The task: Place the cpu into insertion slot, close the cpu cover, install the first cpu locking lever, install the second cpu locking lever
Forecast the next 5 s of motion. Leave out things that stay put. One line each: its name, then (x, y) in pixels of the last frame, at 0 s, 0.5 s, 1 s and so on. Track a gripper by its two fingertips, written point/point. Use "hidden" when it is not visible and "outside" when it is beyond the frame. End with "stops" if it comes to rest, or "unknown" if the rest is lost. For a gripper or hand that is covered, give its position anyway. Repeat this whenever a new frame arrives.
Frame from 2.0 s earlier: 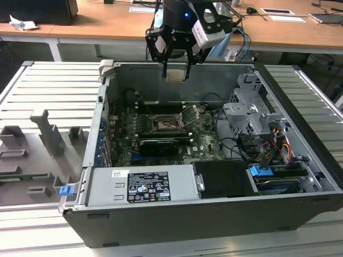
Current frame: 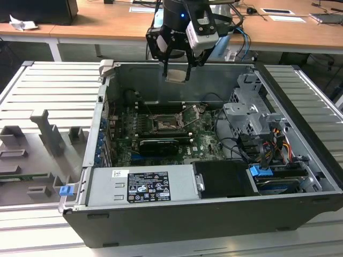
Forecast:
gripper: (186, 80)/(167, 77) (186, 80)/(167, 77) (186, 81)/(167, 77) (186, 82)/(168, 77) (187, 82)/(168, 78) (187, 83)/(169, 78) (187, 84)/(169, 78) (187, 85)/(169, 79) stops

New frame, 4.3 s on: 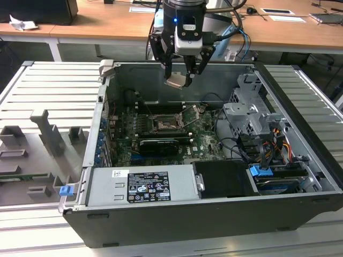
silver square CPU: (176, 81) (176, 82) (176, 82) (176, 83) (176, 84) (176, 85) (176, 85) (176, 86) (176, 87) stops
gripper: (186, 86)/(169, 80) (186, 87)/(169, 81) (186, 88)/(169, 81) (186, 88)/(169, 82) (186, 89)/(169, 83) (186, 90)/(169, 83) (186, 91)/(169, 84) (186, 92)/(169, 85) (186, 94)/(170, 86) stops

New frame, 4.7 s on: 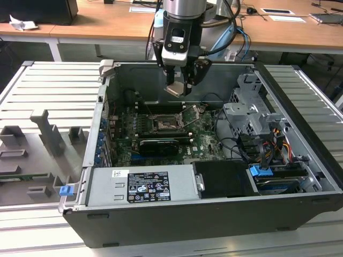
silver square CPU: (176, 89) (176, 89) (176, 90) (176, 91) (176, 91) (176, 92) (176, 93) (176, 94) (176, 95) (176, 98) (176, 99)
gripper: (185, 95)/(171, 87) (185, 97)/(172, 88) (185, 97)/(173, 88) (185, 98)/(173, 88) (184, 99)/(174, 89) (184, 100)/(175, 89) (184, 101)/(175, 90) (183, 102)/(176, 91) (182, 105)/(177, 93) (181, 107)/(176, 95) (181, 108)/(176, 96)

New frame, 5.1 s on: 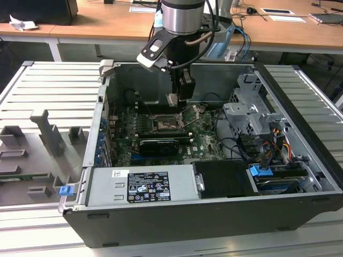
silver square CPU: (176, 99) (176, 100) (176, 101) (176, 103) (175, 105) (175, 107) (174, 109) (174, 111) (173, 113) (172, 115) (171, 117)
gripper: (181, 108)/(176, 97) (180, 110)/(176, 98) (179, 111)/(177, 99) (178, 112)/(177, 100) (177, 114)/(176, 102) (178, 116)/(175, 104) (178, 117)/(175, 105) (177, 119)/(175, 107) (176, 122)/(173, 110) (174, 124)/(172, 112) (172, 126)/(171, 114)

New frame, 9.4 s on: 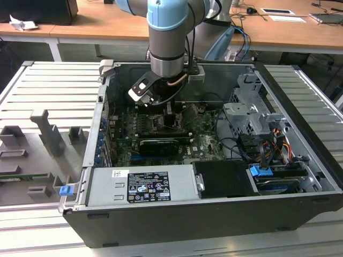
gripper: (167, 130)/(166, 119) (167, 130)/(166, 119) (168, 131)/(166, 118) (168, 130)/(166, 117) (168, 129)/(166, 116) (168, 127)/(166, 118) (167, 124)/(167, 120) (167, 122)/(167, 122) stops

